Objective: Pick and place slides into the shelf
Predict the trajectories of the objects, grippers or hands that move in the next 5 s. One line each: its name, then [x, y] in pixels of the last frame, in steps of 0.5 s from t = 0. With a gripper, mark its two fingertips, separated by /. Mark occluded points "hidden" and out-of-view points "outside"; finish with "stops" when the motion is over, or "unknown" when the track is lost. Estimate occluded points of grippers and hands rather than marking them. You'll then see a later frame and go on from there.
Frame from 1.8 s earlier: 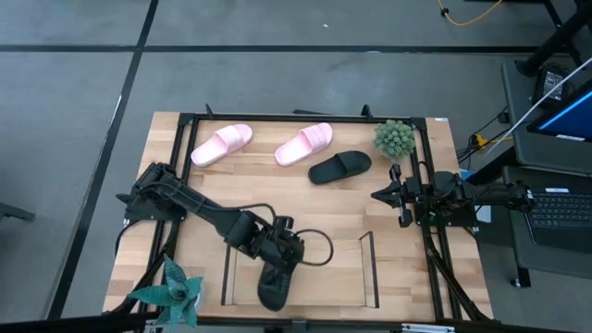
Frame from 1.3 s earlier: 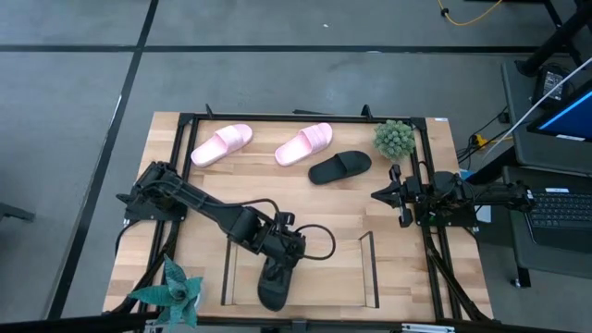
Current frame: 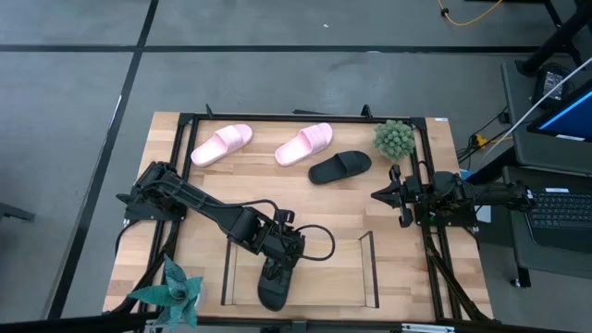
robot's left gripper: [295, 242]/[292, 255] [294, 243]/[291, 259] [291, 257]/[288, 273] [289, 263]/[286, 278] [286, 268]/[283, 284] [283, 268]/[281, 283] [279, 270]/[278, 282] [278, 274]/[278, 276] [273, 274]/[273, 274] [274, 277]/[274, 277] [267, 282]/[267, 282]

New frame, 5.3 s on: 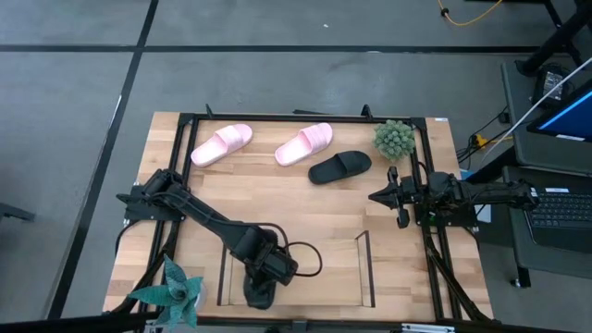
black slide sandal: [264, 271] [257, 276] [254, 277] [253, 275] [252, 277] [251, 279] [250, 280] [249, 281] stops
robot's left gripper: [263, 283]/[263, 283] [257, 291]/[257, 291] [257, 289]/[257, 289] [254, 286]/[254, 286] [252, 287]/[252, 287] [253, 291]/[253, 291] [254, 295]/[254, 295] [253, 295]/[253, 295] [249, 290]/[249, 290] stops

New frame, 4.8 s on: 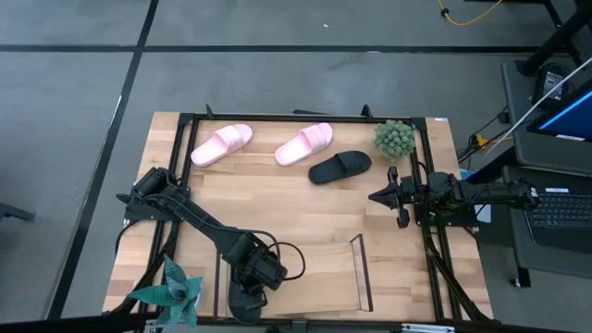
robot's left gripper: [250, 288]/[250, 288] [244, 282]/[244, 283] [243, 281]/[243, 282] [242, 282]/[243, 283] [243, 280]/[243, 281] [244, 275]/[247, 280] [242, 274]/[247, 284] [244, 275]/[248, 284] [247, 274]/[250, 285] [247, 273]/[250, 283] [254, 270]/[256, 280]

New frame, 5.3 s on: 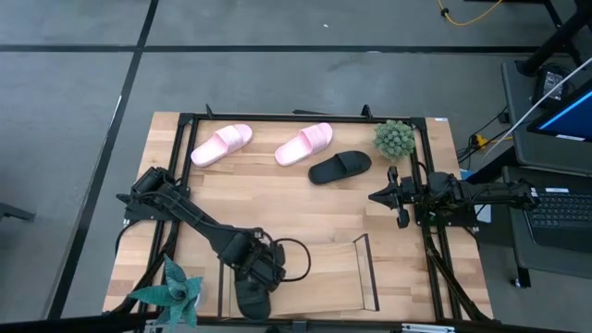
robot's left gripper: [265, 262]/[266, 273] [275, 269]/[276, 280] [269, 280]/[269, 291] [261, 285]/[262, 296] [266, 276]/[267, 287] [285, 234]/[285, 245] [301, 206]/[299, 217] [311, 205]/[311, 217] [290, 188]/[291, 199] [285, 178]/[286, 189] [286, 177]/[286, 187]
robot's right gripper: [369, 198]/[369, 197] [369, 198]/[369, 197] [369, 199]/[368, 198] [369, 199]/[368, 198] [369, 199]/[368, 198] [369, 199]/[368, 198] [370, 196]/[369, 195] [369, 192]/[369, 190] [376, 173]/[377, 172] [374, 156]/[374, 155] [370, 144]/[370, 143]

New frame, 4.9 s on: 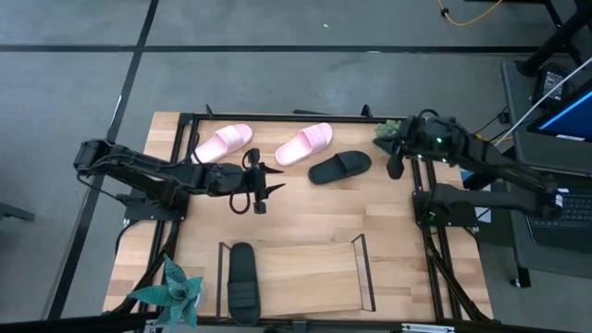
robot's right gripper: [372, 142]/[373, 142] [359, 143]/[359, 142] [353, 149]/[353, 148] [352, 150]/[356, 146] [351, 157]/[355, 153] [351, 157]/[356, 154] [349, 164]/[354, 161] [345, 172]/[349, 169] [344, 176]/[347, 172] [344, 171]/[347, 167] [350, 168]/[353, 165]

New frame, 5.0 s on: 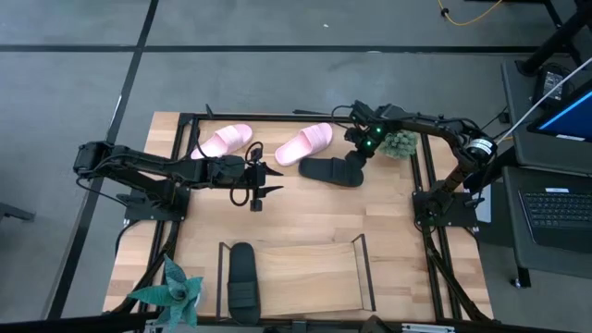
black slide sandal: [331, 171] [331, 171] [330, 172] [328, 173] [324, 175] [317, 179] stops
robot's right gripper: [350, 168]/[353, 165] [348, 168]/[352, 165] [345, 171]/[349, 169] [345, 173]/[349, 170] [339, 178]/[343, 175] [330, 185]/[333, 182] [322, 187]/[323, 183] [326, 178]/[326, 176] [333, 167]/[333, 167] [344, 146]/[344, 145] [349, 149]/[349, 149]

